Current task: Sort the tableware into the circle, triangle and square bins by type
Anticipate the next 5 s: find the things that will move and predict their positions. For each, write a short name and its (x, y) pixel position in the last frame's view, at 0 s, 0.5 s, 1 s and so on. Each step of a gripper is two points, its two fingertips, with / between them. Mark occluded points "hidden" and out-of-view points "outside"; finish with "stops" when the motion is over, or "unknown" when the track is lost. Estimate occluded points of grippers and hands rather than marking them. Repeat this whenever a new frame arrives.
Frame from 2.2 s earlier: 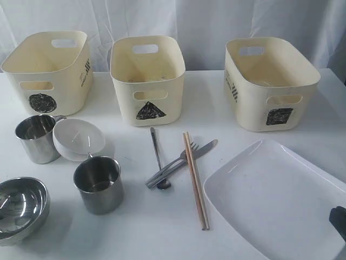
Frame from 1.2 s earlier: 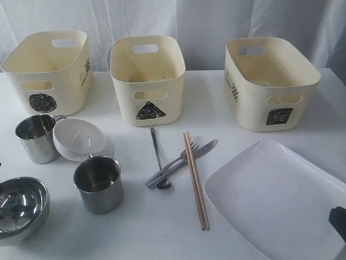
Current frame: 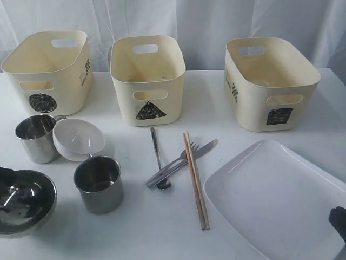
steel bowl: (22, 203) (0, 48) (19, 28) (32, 48) (39, 68) (42, 80) (42, 81) (42, 82) hidden (42, 82) (42, 82)
steel mug: (39, 139) (39, 139) (39, 139) (39, 139) (39, 139) (39, 139) (39, 139) (39, 139) (30, 100) (25, 52) (32, 50)
small white bowl: (79, 140) (79, 140) (79, 140) (79, 140) (79, 140) (79, 140) (79, 140) (79, 140) (73, 141) (63, 144) (65, 144)
robot's left gripper: (5, 168)/(12, 168) outside outside (11, 5)/(21, 4) outside outside/(20, 46) (5, 85)/(33, 85) (26, 107)/(50, 107) (14, 58)/(18, 58) outside (24, 10)/(27, 11)

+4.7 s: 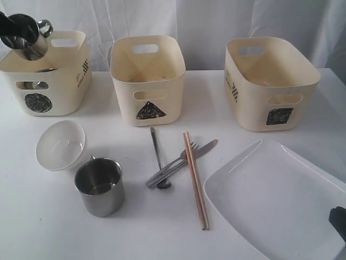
steel mug: (27, 37) (35, 59) (40, 72) stops
small white bowl: (61, 146) (68, 142) (72, 141) (70, 142) (70, 142) (70, 142) (64, 112) (49, 36) (49, 41) (58, 51) (59, 59)
robot's left gripper: outside (23, 16)/(35, 17) outside outside/(23, 60) (30, 99)/(56, 96) (39, 115)/(64, 113) (66, 114)/(74, 114) outside outside outside (35, 5)/(55, 6)

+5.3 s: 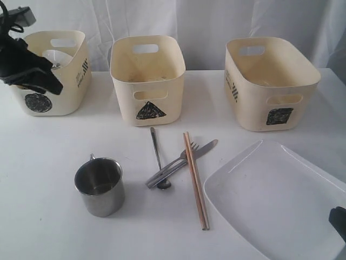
steel mug: (100, 186) (100, 186) (100, 186) (100, 186) (87, 145) (54, 62) (47, 40) (60, 53) (61, 56) stops
robot's left gripper: (48, 57)/(68, 58) (84, 96)/(105, 105) (96, 116)/(118, 125) (93, 131)/(114, 142) (106, 145)/(110, 147) outside outside outside outside stops

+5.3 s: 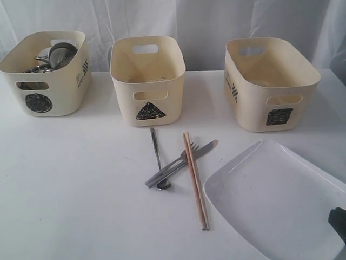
pair of wooden chopsticks: (196, 181) (196, 181) (196, 181) (196, 181) (196, 181) (196, 181) (196, 181) (196, 181) (196, 181) (195, 179) (192, 172)
robot's right gripper: (333, 219)/(333, 219) (333, 219)/(333, 219) (333, 219)/(333, 219) (333, 216)/(333, 216) outside outside (270, 93)/(306, 84) (184, 144)/(211, 134) (184, 170)/(208, 161) (181, 176)/(204, 167) (188, 172)/(195, 169)

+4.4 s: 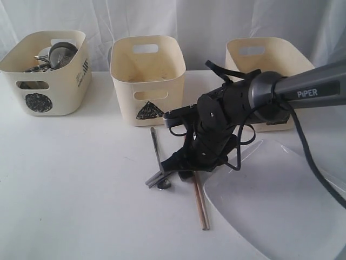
pair of wooden chopsticks: (196, 181) (193, 174) (189, 166) (177, 136) (157, 54) (154, 25) (150, 45) (144, 72) (141, 88) stops
robot's right gripper: (182, 177)/(205, 168) (188, 172)/(195, 169) (186, 168)/(194, 165) (169, 134)/(177, 132) (141, 29)/(150, 28) outside (147, 5)/(154, 3) (145, 16)/(157, 14) (161, 37)/(173, 34) (166, 134)/(193, 125) (158, 148)/(187, 158)

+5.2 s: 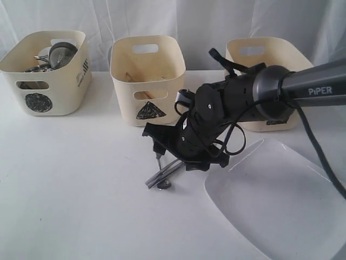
long steel spoon: (159, 159) (159, 159) (159, 159) (158, 159) (158, 159) (158, 159) (158, 159) (153, 161) (146, 148) (155, 100) (162, 61)
steel fork: (174, 162) (174, 162) (171, 161) (170, 161) (170, 161) (170, 161) (170, 161) (170, 161) (170, 161) (168, 161) (166, 160)
steel table knife: (183, 164) (183, 164) (180, 162) (180, 162) (180, 162) (180, 162) (180, 162) (179, 162) (178, 163) (176, 163) (174, 164)
robot's right gripper: (159, 155)/(187, 166) (161, 161)/(187, 173) (172, 166)/(173, 166) (169, 159)/(170, 159) (155, 136)/(173, 132) (153, 136)/(170, 120) (145, 157)/(164, 146) (146, 165)/(160, 158) (120, 172)/(122, 171) (117, 122)/(119, 121) (162, 48)/(164, 47)

